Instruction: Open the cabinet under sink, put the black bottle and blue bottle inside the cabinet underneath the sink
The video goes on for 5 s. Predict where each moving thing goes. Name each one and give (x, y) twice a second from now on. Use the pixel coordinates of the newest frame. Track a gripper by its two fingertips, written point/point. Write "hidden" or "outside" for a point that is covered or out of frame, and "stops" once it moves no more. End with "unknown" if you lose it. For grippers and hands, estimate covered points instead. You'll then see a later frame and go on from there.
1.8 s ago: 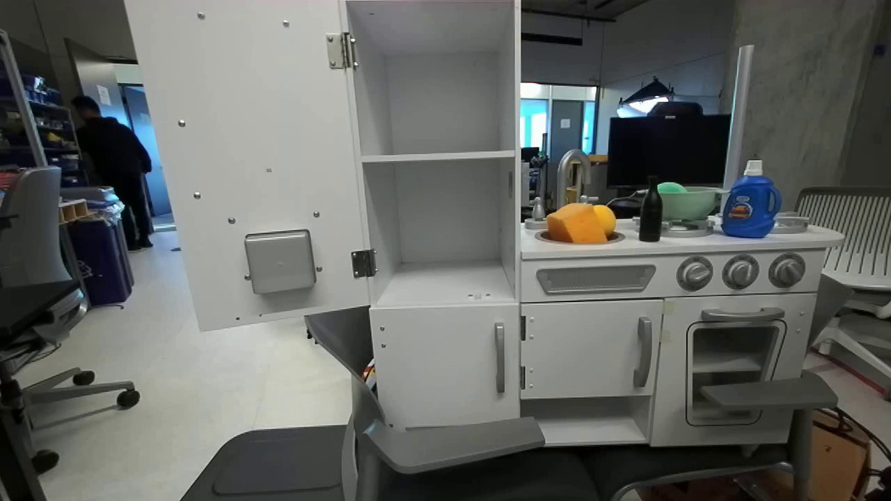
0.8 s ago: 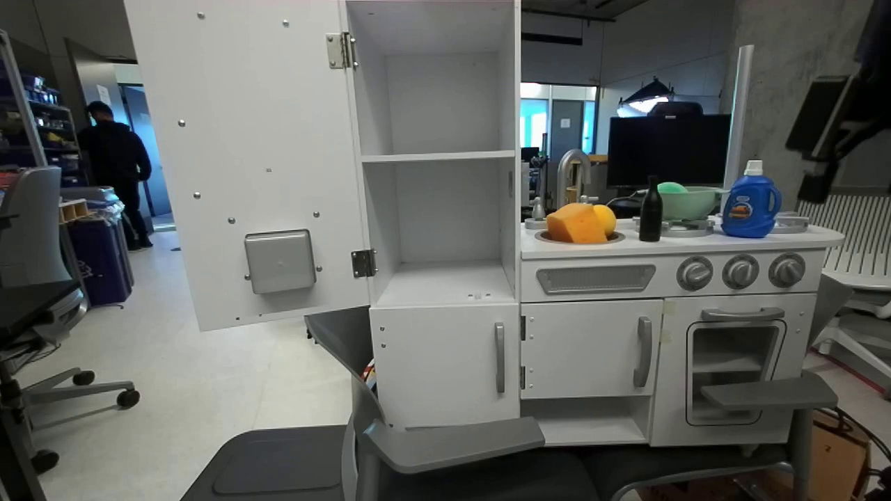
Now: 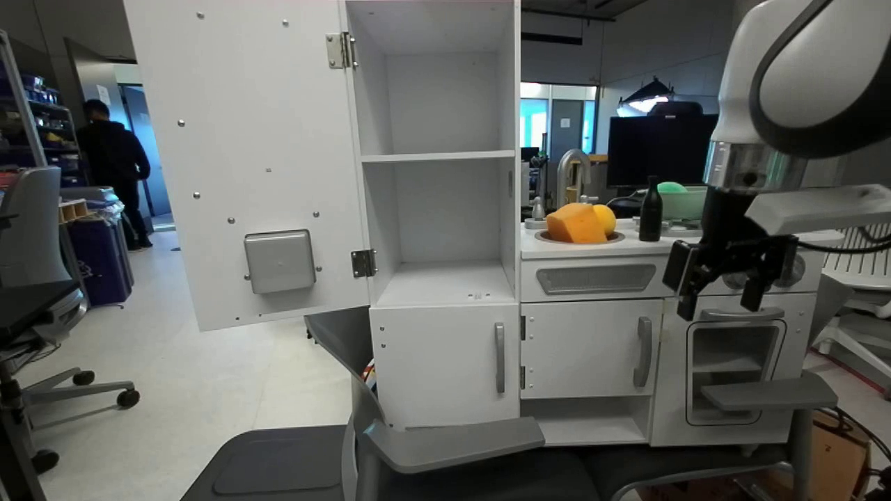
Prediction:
small white cabinet door with grey handle: (589, 349) (589, 349) (589, 349) (589, 349) (589, 349) (589, 349) (589, 349) (590, 351) (592, 360) (589, 378) (576, 392)
gripper: (751, 309)/(691, 318) (693, 335)/(641, 348) (689, 337)/(641, 350) (668, 341)/(621, 353) (664, 342)/(618, 355) (655, 350)/(625, 360) (651, 353)/(642, 356) (653, 356)/(643, 358) (660, 370)/(648, 372) (652, 406)/(637, 405) (603, 492)/(540, 497)

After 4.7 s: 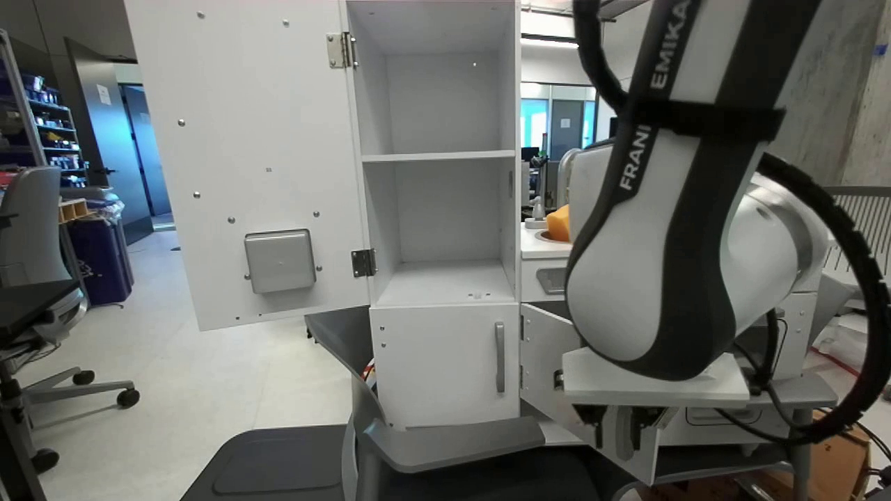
small white cabinet door with grey handle: (586, 388) (567, 396) (551, 402) stops
gripper: (635, 446)/(602, 445) (597, 499)/outside (653, 308)/(572, 359) (733, 148)/(668, 181) (717, 164)/(663, 184) (688, 191)/(639, 206) (695, 204)/(650, 219) (688, 215)/(644, 228) (674, 211)/(630, 222) (661, 216)/(619, 227) (648, 226)/(622, 234)

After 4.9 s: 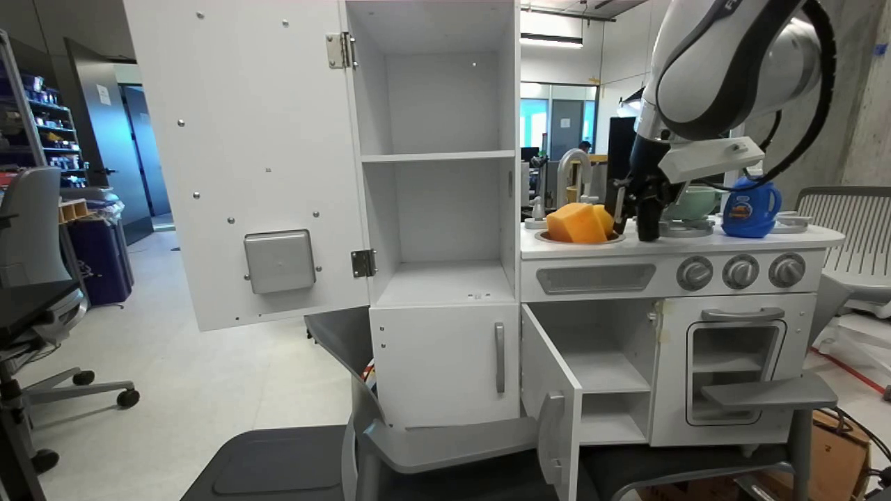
black bottle: (649, 213) (644, 212) (664, 207) (728, 224) (718, 273) (695, 323) (647, 368) (628, 367) (613, 347) (603, 351) (593, 353)
gripper: (652, 224)/(619, 233) (642, 231)/(629, 234) (663, 228)/(652, 232) (720, 245)/(710, 251) (734, 294)/(726, 303) (689, 331)/(678, 338) (646, 374)/(635, 382) (634, 366)/(623, 373) (616, 336)/(605, 342) (619, 353)/(609, 360) (609, 337)/(599, 343)

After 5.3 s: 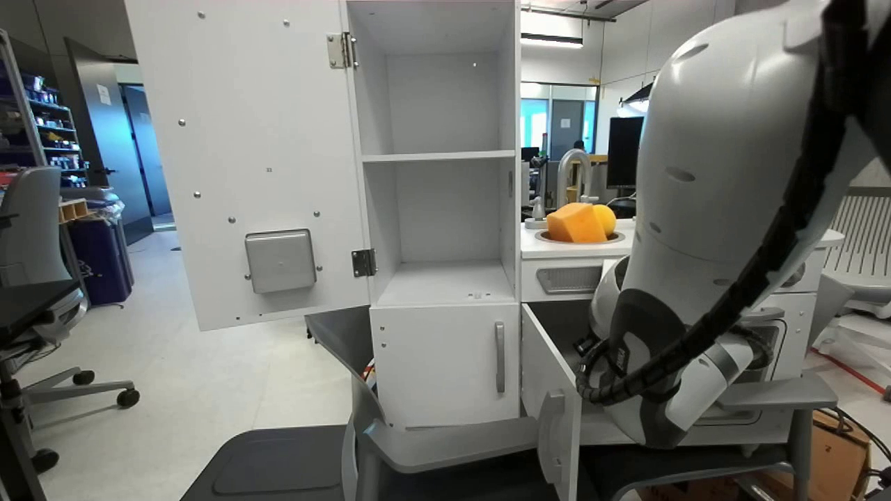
black bottle: (592, 358) (593, 358) (593, 358) (593, 358) (593, 358) (597, 358) (609, 356) (611, 356) (607, 357) (599, 359) (599, 358)
gripper: (605, 338)/(595, 345) (608, 334)/(597, 342) (618, 326)/(589, 348) (619, 331)/(588, 361) (643, 333)/(620, 374) (672, 295)/(654, 335) (686, 214)/(661, 240) (732, 98)/(698, 116) (788, 131)/(753, 154) (814, 146)/(779, 167) (812, 164)/(774, 181)

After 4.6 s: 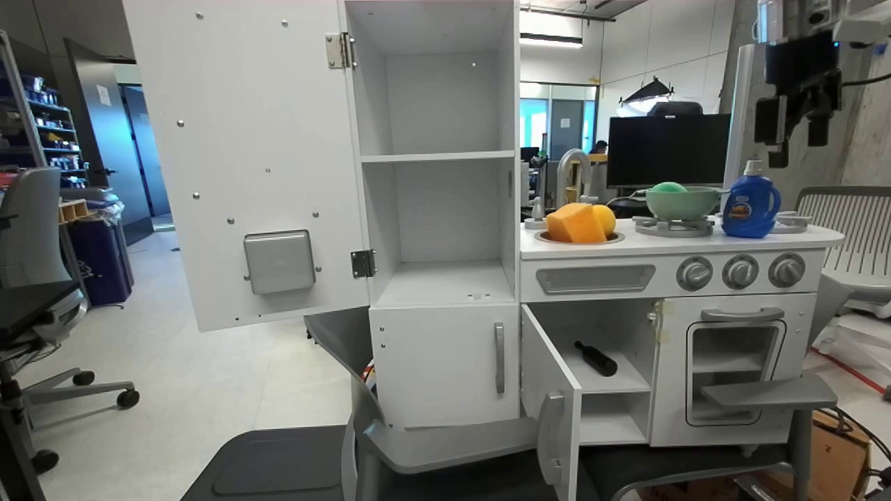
blue detergent bottle: (750, 203) (750, 203) (750, 203) (750, 203) (750, 203) (753, 203) (771, 206) (786, 218) (793, 248) (746, 288) (689, 301)
gripper: (818, 146)/(783, 167) (809, 169)/(771, 185) (792, 190)/(755, 204) (783, 193)/(746, 206) (769, 196)/(743, 205) (761, 199)/(743, 205) (782, 200)/(768, 205) (788, 210)/(786, 216) (801, 237)/(804, 250) (750, 278)/(745, 297) (684, 258)/(674, 276)

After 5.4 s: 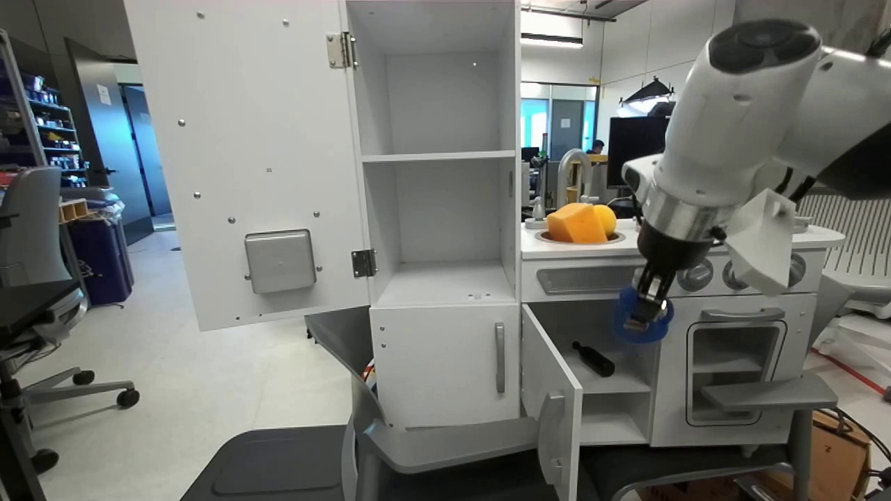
blue detergent bottle: (643, 312) (655, 373) (611, 356) (602, 352) hidden hidden hidden hidden hidden (571, 352) (571, 352)
gripper: (645, 294)/(638, 315) (659, 361)/(654, 388) (615, 340)/(606, 365) (606, 338)/(597, 359) (594, 335)/(584, 356) (580, 337)/(570, 356) (573, 329)/(555, 364) (565, 327)/(544, 365) (559, 332)/(540, 372) (593, 329)/(577, 375) (651, 291)/(640, 337)

